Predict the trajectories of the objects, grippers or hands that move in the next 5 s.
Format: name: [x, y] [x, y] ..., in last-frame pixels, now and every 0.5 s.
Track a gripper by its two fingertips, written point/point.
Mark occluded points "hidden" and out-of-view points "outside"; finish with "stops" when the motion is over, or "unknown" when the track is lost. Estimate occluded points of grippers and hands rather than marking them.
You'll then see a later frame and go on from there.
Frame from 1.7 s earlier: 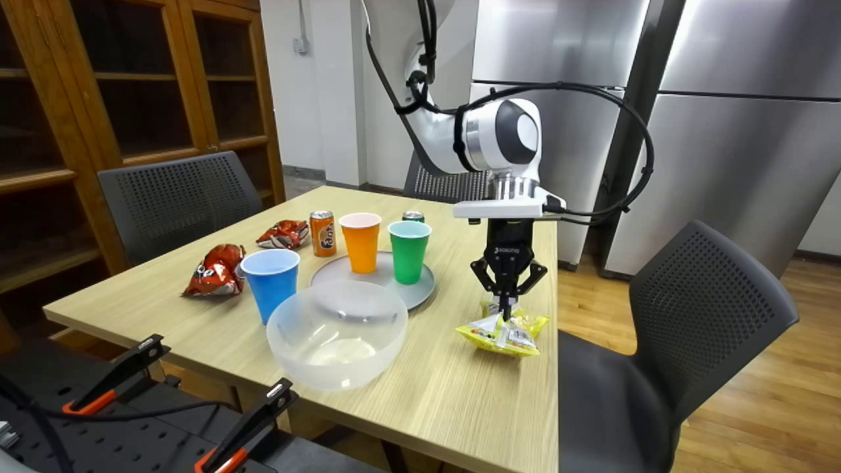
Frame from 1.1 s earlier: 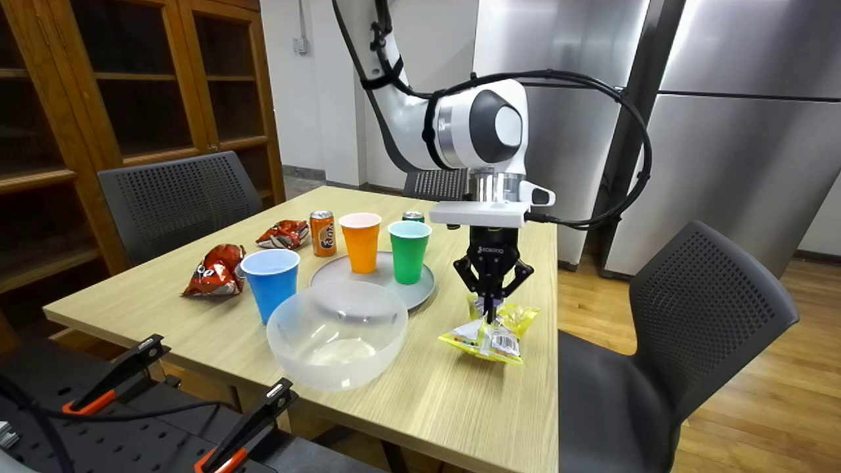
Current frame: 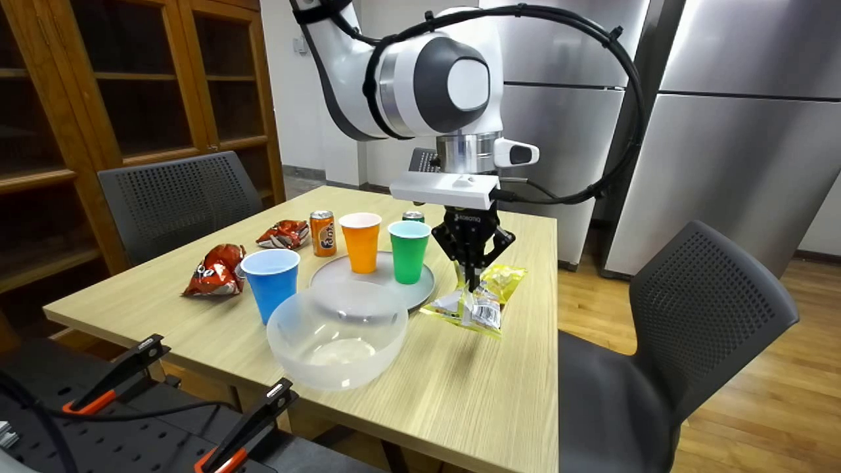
yellow snack bag: [474, 300] [454, 291] [431, 284] [406, 282] [380, 280] [350, 308] [339, 330] [373, 331] [392, 327] [396, 326] [400, 326]
translucent plastic bowl: [338, 334] [338, 334] [338, 334] [338, 334] [338, 334] [338, 335] [336, 339] [354, 336] [368, 328] [371, 328] [376, 330]
gripper: [473, 288]/[473, 288] [452, 275]/[452, 275] [423, 271]/[422, 271] [390, 267]/[389, 267] [372, 267]/[372, 266] [344, 292]/[343, 292] [336, 317]/[336, 317] [366, 321]/[366, 321] [383, 327]/[383, 327] [391, 331]/[378, 329] [400, 327]/[355, 320]

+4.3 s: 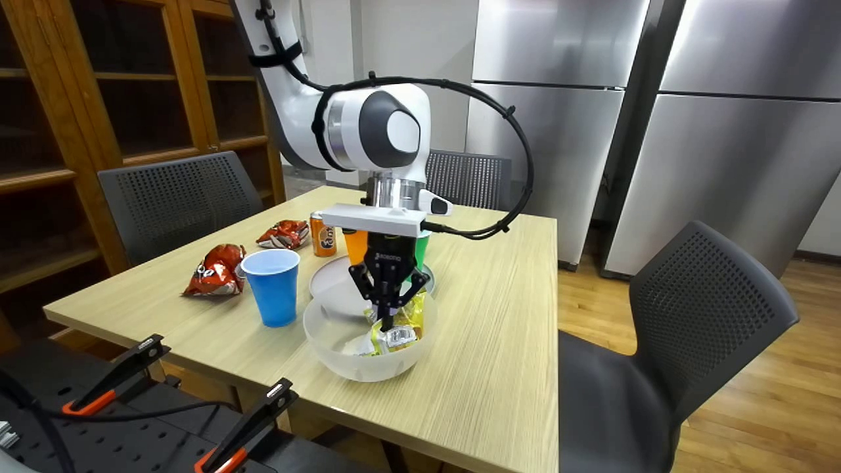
gripper: [386, 330]/[382, 329] [400, 331]/[364, 326] [395, 321]/[339, 312] [378, 316]/[321, 306] [361, 300]/[302, 293] [343, 286]/[284, 281] [339, 285]/[280, 280] [336, 273]/[278, 270] [329, 254]/[273, 253] [326, 248]/[273, 247] [330, 256]/[279, 256]

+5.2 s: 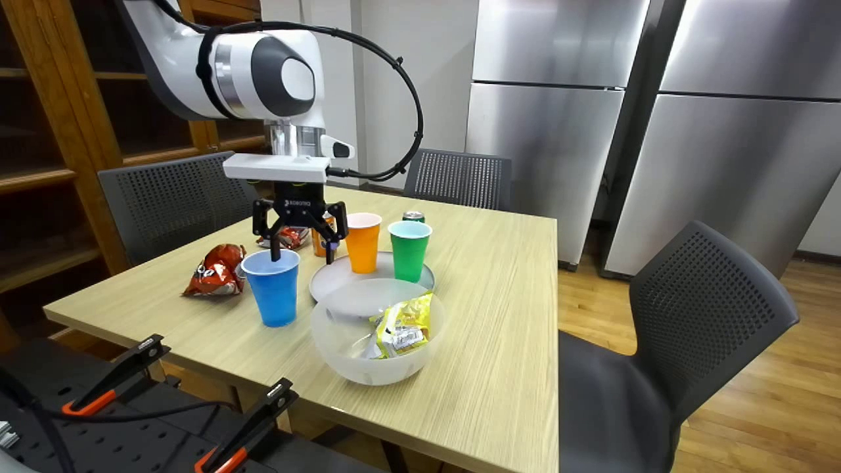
blue plastic cup: [273, 286] [275, 286] [280, 285] [276, 285] [278, 265] [291, 245] [313, 236] [331, 239] [343, 251] [350, 259] [352, 266]
gripper: [328, 262]/[278, 260] [319, 272]/[289, 271] [306, 272]/[304, 272] [300, 270]/[298, 270] [302, 252]/[299, 252] [316, 232]/[313, 232] [340, 222]/[338, 222] [356, 231]/[353, 230] [369, 242]/[366, 242] [376, 251]/[374, 251] [380, 255]/[373, 254]

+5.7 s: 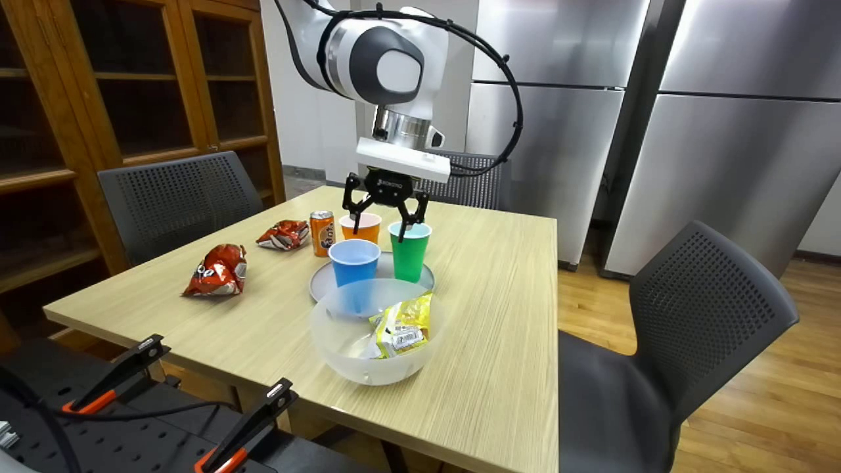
gripper: [399, 240]/[357, 234] [393, 224]/[344, 217] [355, 212]/[302, 207] [297, 208]/[240, 208] [240, 216]/[178, 221] [213, 225]/[150, 232] [204, 233]/[144, 238] [212, 243]/[157, 247] [221, 252]/[171, 253] [225, 256]/[176, 257] [215, 262]/[192, 262]

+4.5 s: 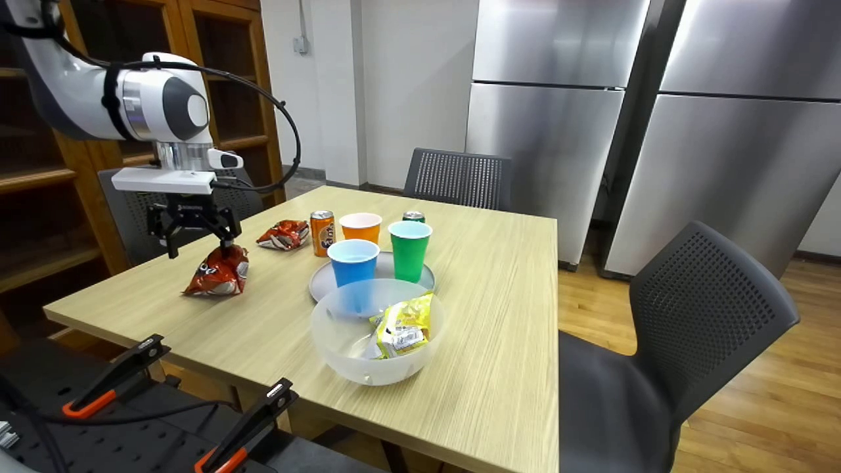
red chip bag: [219, 273] [218, 273] [215, 273] [216, 268] [226, 257] [240, 243] [254, 228] [276, 215] [300, 207] [327, 211] [349, 226]
gripper: [224, 256]/[176, 257] [216, 262]/[191, 262] [208, 263]/[207, 263] [209, 260]/[209, 260] [208, 247]/[208, 247] [218, 232]/[218, 232] [243, 219]/[242, 219] [268, 204]/[268, 204] [292, 194]/[292, 194] [320, 198]/[319, 198] [343, 213]/[342, 212]

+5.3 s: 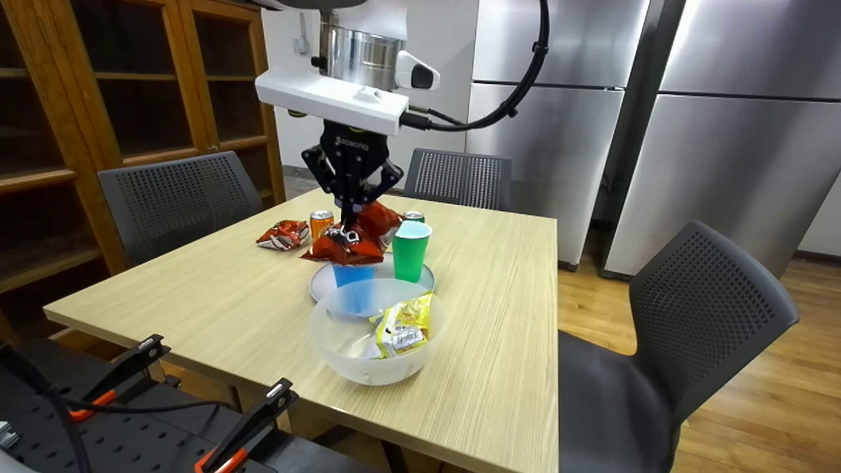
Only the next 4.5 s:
red chip bag: [356, 236] [364, 266] [371, 286] [374, 296] [375, 302] [377, 308] [363, 314] stops
gripper: [349, 225]/[348, 225] [356, 255]/[356, 255] [367, 273]/[367, 273] [369, 292]/[368, 292] [369, 302]/[369, 302] [379, 306]/[363, 302] [399, 291]/[348, 282] [392, 263]/[330, 253] [367, 234]/[304, 228] [337, 211]/[275, 209]

